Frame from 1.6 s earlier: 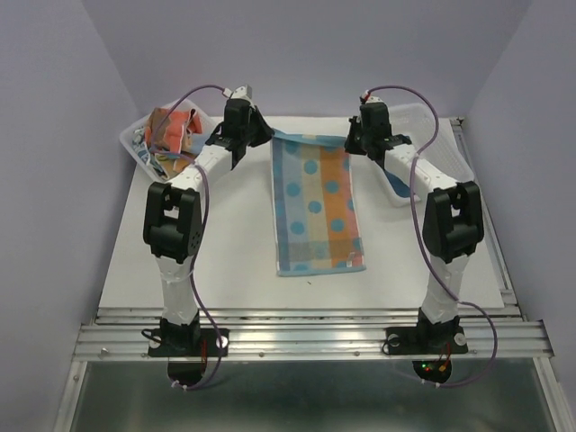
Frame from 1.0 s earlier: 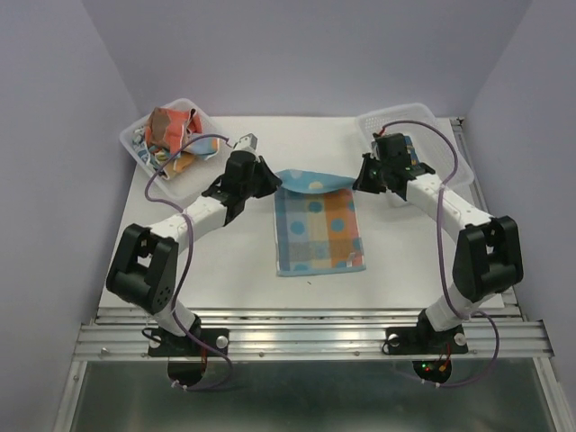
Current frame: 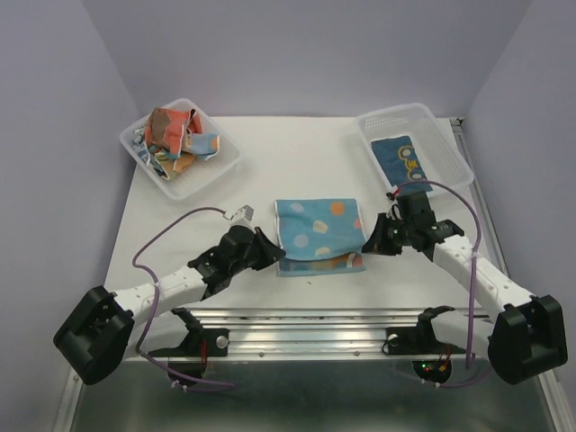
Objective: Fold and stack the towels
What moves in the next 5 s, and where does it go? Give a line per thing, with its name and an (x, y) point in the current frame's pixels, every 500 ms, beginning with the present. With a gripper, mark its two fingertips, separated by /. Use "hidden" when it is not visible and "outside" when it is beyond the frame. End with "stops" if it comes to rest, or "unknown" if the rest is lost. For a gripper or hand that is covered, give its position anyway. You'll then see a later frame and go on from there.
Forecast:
robot's left gripper: (283, 251)/(283, 251) (281, 264)/(281, 264) (279, 263)/(279, 263) (266, 272)/(282, 265) (262, 225)/(284, 216) (276, 205)/(287, 201) (282, 201)/(282, 201) (277, 194)/(277, 194) (276, 205)/(276, 205) (277, 233)/(277, 233) (278, 252)/(281, 251)
robot's right gripper: (362, 250)/(362, 250) (361, 269)/(361, 269) (361, 264)/(362, 264) (360, 265)/(368, 267) (356, 224)/(366, 226) (352, 210)/(361, 211) (355, 203)/(355, 203) (354, 190)/(354, 190) (357, 200)/(357, 200) (359, 232)/(359, 232) (360, 259)/(362, 260)

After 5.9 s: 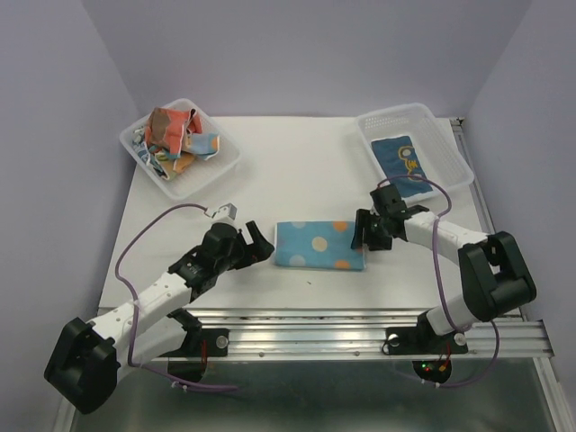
blue polka-dot towel: (320, 246) (326, 242) (348, 233) (389, 223) (422, 209) (436, 194) (430, 185) (420, 176) (410, 167) (407, 166) (404, 165)
robot's left gripper: (248, 254)/(272, 247) (242, 253)/(266, 245) (237, 253)/(262, 244) (233, 254)/(259, 245) (224, 236)/(250, 224) (216, 234)/(242, 222) (212, 235)/(238, 222) (210, 237)/(235, 224) (209, 238)/(235, 224) (210, 234)/(236, 221) (204, 203)/(230, 188)
robot's right gripper: (351, 246)/(368, 249) (358, 244)/(358, 244) (378, 218)/(378, 218) (417, 202)/(417, 202) (451, 180)/(451, 180) (447, 151)/(447, 151) (433, 136)/(433, 136) (418, 135)/(418, 135) (413, 134)/(413, 134) (401, 141)/(417, 117) (385, 104)/(416, 88)

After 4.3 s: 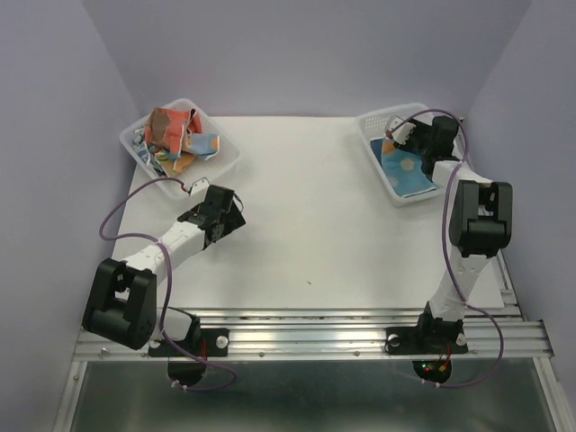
orange and brown bear towel: (172, 130) (172, 130) (172, 130) (172, 130) (172, 129) (176, 122) (200, 117) (272, 153) (313, 192) (286, 198) (259, 204)
robot's left gripper: (210, 235)/(235, 221) (209, 223)/(235, 209) (176, 167)/(200, 149) (164, 154)/(190, 144) (171, 151)/(173, 151) (174, 129)/(174, 129) (180, 42)/(180, 42) (280, 60)/(280, 60) (246, 162)/(247, 162) (209, 185)/(233, 171) (287, 213)/(312, 220)
robot's right gripper: (406, 137)/(415, 123) (396, 126)/(417, 103) (371, 121)/(400, 124) (370, 175)/(397, 183) (372, 176)/(399, 184) (372, 177)/(399, 185) (381, 175)/(409, 183) (386, 179)/(413, 187) (375, 187)/(402, 193) (346, 205)/(373, 206) (331, 174)/(358, 177)

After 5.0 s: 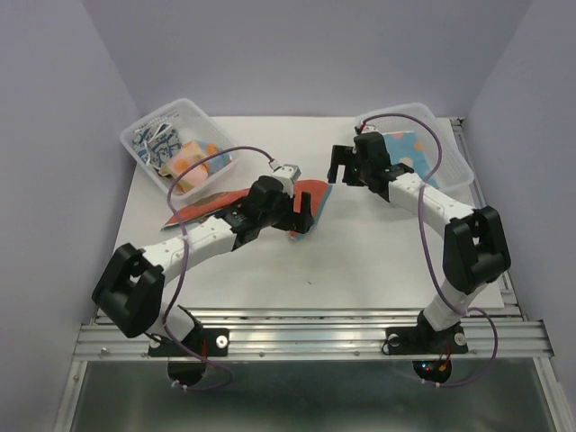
orange and brown bear towel: (259, 204) (259, 205) (259, 208) (261, 214) (262, 220) (263, 224) (263, 225) (259, 212) (311, 214) (333, 230) (325, 226)
robot's left gripper: (287, 213)/(312, 220) (296, 222)/(318, 229) (295, 234)/(313, 240) (304, 248)/(304, 248) (296, 264)/(296, 264) (292, 268)/(292, 268) (291, 269)/(291, 269) (292, 224)/(292, 224) (294, 181)/(294, 181) (306, 206)/(306, 206) (298, 172)/(298, 172)
robot's right gripper: (331, 174)/(358, 177) (343, 164)/(370, 169) (341, 167)/(368, 172) (336, 172)/(362, 176) (322, 189)/(350, 189) (332, 223)/(360, 224) (339, 224)/(342, 224) (342, 192)/(342, 192) (366, 145)/(366, 145) (380, 158)/(380, 158) (371, 147)/(371, 147)

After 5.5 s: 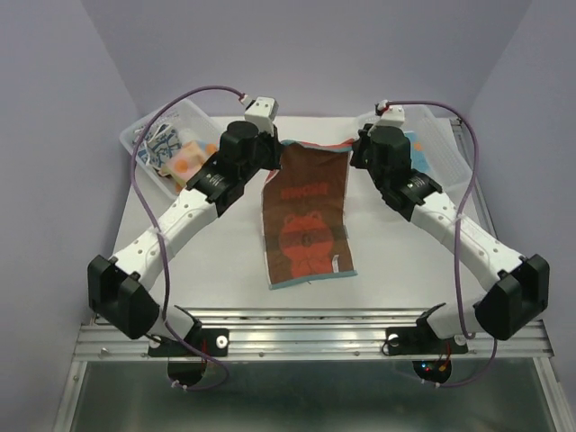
orange and brown bear towel: (307, 214) (308, 210) (308, 214) (309, 225) (310, 232) (312, 236) (312, 238) (309, 241) stops
robot's left gripper: (281, 146)/(281, 146) (280, 136)/(280, 136) (277, 152)/(277, 152) (279, 192)/(279, 192) (280, 222)/(280, 222) (283, 233)/(283, 233) (282, 251)/(282, 251) (277, 265)/(277, 265) (264, 268)/(292, 279) (260, 230)/(292, 234) (246, 213)/(268, 211)
robot's right gripper: (357, 141)/(357, 141) (351, 137)/(351, 137) (346, 142)/(346, 142) (349, 186)/(349, 186) (347, 226)/(347, 226) (344, 240)/(344, 240) (345, 252)/(345, 252) (345, 266)/(345, 266) (338, 269)/(359, 271) (335, 248)/(362, 251) (328, 207)/(356, 212)

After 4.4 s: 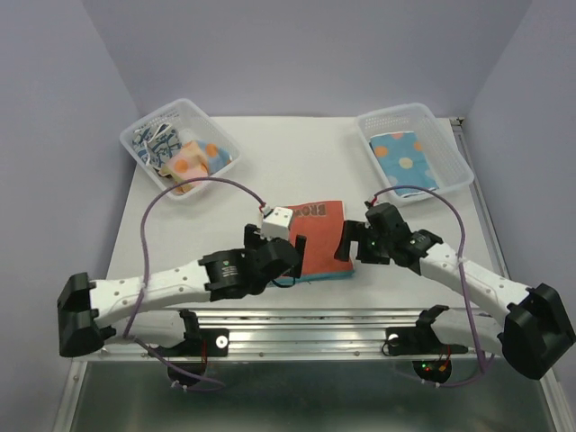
orange and brown bear towel: (308, 243) (308, 243) (308, 243) (306, 242) (304, 240) (301, 229) (302, 240) (303, 246) (303, 251) stops
robot's left gripper: (266, 246)/(298, 254) (244, 209)/(270, 207) (262, 212)/(273, 211) (264, 211)/(264, 211) (265, 206)/(265, 206) (264, 197)/(264, 197) (263, 215)/(263, 215) (258, 237)/(258, 237) (258, 244)/(258, 244) (242, 252)/(263, 245) (236, 251)/(259, 242)
robot's right gripper: (335, 256)/(361, 258) (327, 212)/(355, 216) (331, 204)/(357, 209) (335, 203)/(353, 206) (338, 206)/(338, 206) (338, 192)/(338, 192) (340, 215)/(340, 215) (342, 238)/(342, 238) (342, 256)/(342, 257) (337, 270)/(356, 270) (333, 260)/(358, 263)

